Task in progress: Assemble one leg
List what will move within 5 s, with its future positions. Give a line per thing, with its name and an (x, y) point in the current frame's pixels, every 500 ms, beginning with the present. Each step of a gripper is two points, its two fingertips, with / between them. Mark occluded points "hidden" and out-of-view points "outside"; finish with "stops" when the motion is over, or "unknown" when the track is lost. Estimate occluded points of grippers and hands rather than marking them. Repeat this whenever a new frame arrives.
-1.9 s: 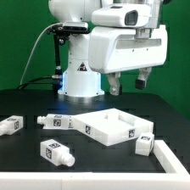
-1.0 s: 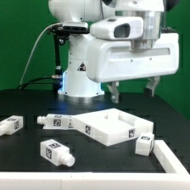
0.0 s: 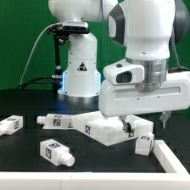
white table leg: (145, 144) (145, 144) (145, 144) (145, 144) (135, 122) (93, 108) (84, 107) (61, 113) (38, 120) (28, 132) (28, 134)
gripper: (130, 131)/(157, 128) (132, 137)/(160, 133) (134, 145)/(161, 142) (139, 145)/(151, 143) (134, 126)/(147, 124) (78, 107)/(91, 105) (75, 107)/(88, 105) (38, 113)/(51, 112) (31, 121)/(43, 120) (21, 134)/(33, 133) (20, 135)/(34, 134)

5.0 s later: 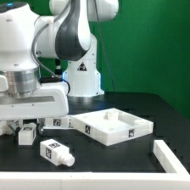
white square tabletop: (112, 126) (112, 126) (112, 126) (112, 126) (112, 126) (112, 126) (112, 126) (112, 126) (113, 126) (115, 125) (117, 116)
gripper: (20, 135)/(34, 134) (25, 121)/(53, 118) (58, 118)/(85, 113) (61, 117)/(87, 114) (69, 122)/(94, 120) (84, 125)/(105, 121) (81, 130)/(102, 126) (82, 134)/(99, 130) (89, 132)/(92, 132) (85, 128)/(87, 128) (81, 117)/(84, 116)

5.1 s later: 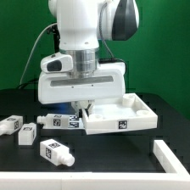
white square tabletop: (117, 114) (116, 119) (114, 131) (116, 134) (122, 141) (125, 148) (126, 157) (126, 158) (127, 159) stops
gripper: (82, 117)/(84, 117) (77, 123)/(80, 122) (76, 131)/(78, 131) (80, 139)/(82, 139) (84, 144)/(87, 144) (83, 150)/(85, 150) (82, 160)/(85, 160) (83, 161)/(85, 161) (83, 162)/(86, 162) (82, 162)/(87, 162) (64, 142)/(96, 140)

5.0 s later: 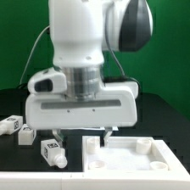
white table leg: (28, 134) (28, 134) (28, 134) (28, 134) (28, 134) (28, 134) (28, 134) (28, 134) (28, 134) (28, 134) (36, 128)
gripper: (64, 142)/(96, 140) (50, 130)/(83, 129) (39, 120)/(71, 120) (43, 118)/(74, 116) (17, 116)/(48, 114) (14, 118)/(45, 116) (6, 126)/(36, 125) (11, 131)/(40, 131) (12, 132)/(41, 132) (15, 134)/(40, 134) (29, 127)/(41, 127)

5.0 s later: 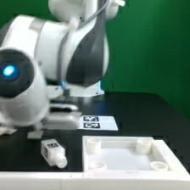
white table leg: (36, 128) (57, 114) (78, 113) (104, 108) (121, 112) (129, 116) (132, 120) (140, 124) (150, 128) (157, 136) (162, 141)
gripper: (29, 127)/(41, 127) (55, 108)/(68, 109) (74, 110)/(87, 111) (90, 104)/(105, 105) (115, 105)/(130, 106) (121, 105)/(137, 105) (125, 108)/(141, 108) (139, 109)/(155, 109) (142, 112)/(158, 112) (149, 125)/(165, 125) (155, 127)/(170, 127)

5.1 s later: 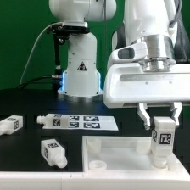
white table leg: (163, 141) (160, 146) (160, 147) (160, 148) (160, 148) (160, 148) (161, 148) (158, 148) (161, 149) stops
gripper: (155, 128)/(171, 127) (153, 133)/(168, 133) (152, 136)/(167, 136) (144, 138)/(173, 137) (144, 134)/(179, 132) (148, 138)/(180, 136) (153, 137)/(170, 137) (153, 137)/(166, 140) (156, 136)/(169, 141) (145, 138)/(181, 141) (144, 139)/(180, 137)

